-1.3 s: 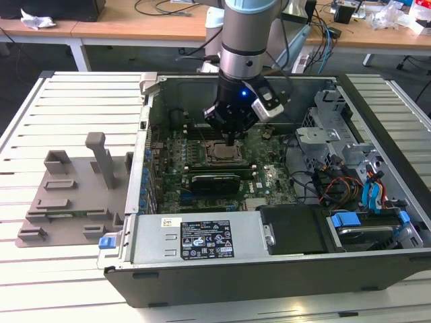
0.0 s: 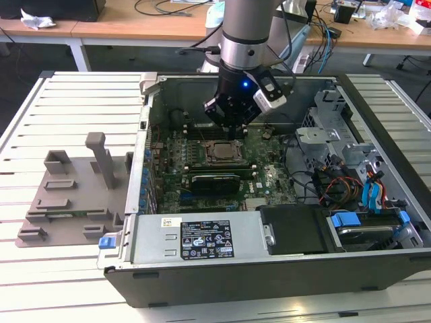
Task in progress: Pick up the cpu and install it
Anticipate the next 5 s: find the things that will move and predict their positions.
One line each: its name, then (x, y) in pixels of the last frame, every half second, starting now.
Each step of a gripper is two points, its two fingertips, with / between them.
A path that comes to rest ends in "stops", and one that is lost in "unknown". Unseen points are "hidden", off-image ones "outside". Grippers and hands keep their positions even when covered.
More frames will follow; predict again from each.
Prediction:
gripper: (230, 138)/(230, 138) (230, 138)/(230, 138) (228, 138)/(228, 138) (225, 138)/(225, 138) (224, 137)/(224, 137) (222, 137)/(222, 137) (218, 137)/(218, 137) (211, 136)/(211, 136) (205, 136)/(205, 136) (199, 134)/(198, 134) (196, 132)/(195, 132)

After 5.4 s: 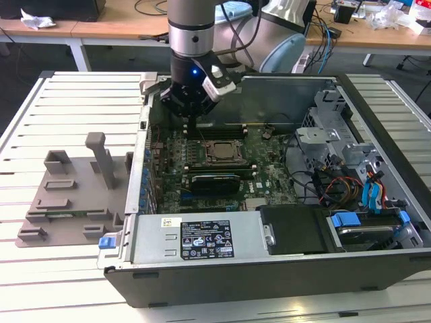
metal CPU socket lever: (201, 134) (201, 134) (201, 134) (202, 134) (204, 133) (205, 133) (214, 133) (220, 134) stops
gripper: (192, 129)/(192, 129) (189, 127)/(188, 127) (189, 124)/(189, 124) (194, 124)/(194, 124) (198, 124)/(197, 124) (202, 124)/(201, 124) (205, 124)/(205, 124) (207, 124)/(207, 124) (207, 124)/(207, 124) (207, 127)/(207, 127) (215, 128)/(215, 128)

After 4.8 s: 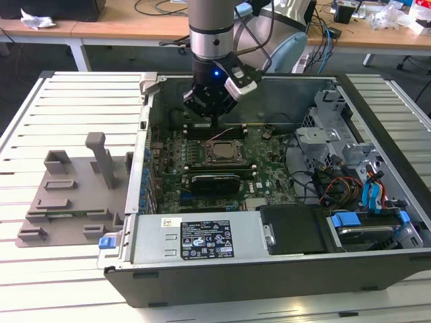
gripper: (212, 128)/(212, 128) (212, 129)/(212, 129) (213, 128)/(213, 128) (216, 131)/(216, 131) (220, 134)/(219, 134) (222, 138)/(222, 138) (224, 139)/(224, 139) stops

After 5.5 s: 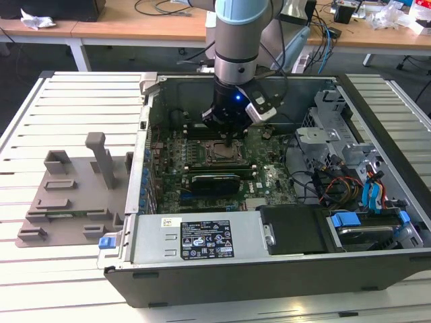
gripper: (228, 143)/(228, 143) (228, 144)/(228, 144) (228, 142)/(228, 143) (229, 139)/(229, 139) (229, 136)/(229, 136) (230, 133)/(230, 133) (230, 131)/(230, 131) (230, 131)/(230, 131) (230, 131)/(230, 131) (231, 134)/(230, 134) (231, 137)/(231, 137)

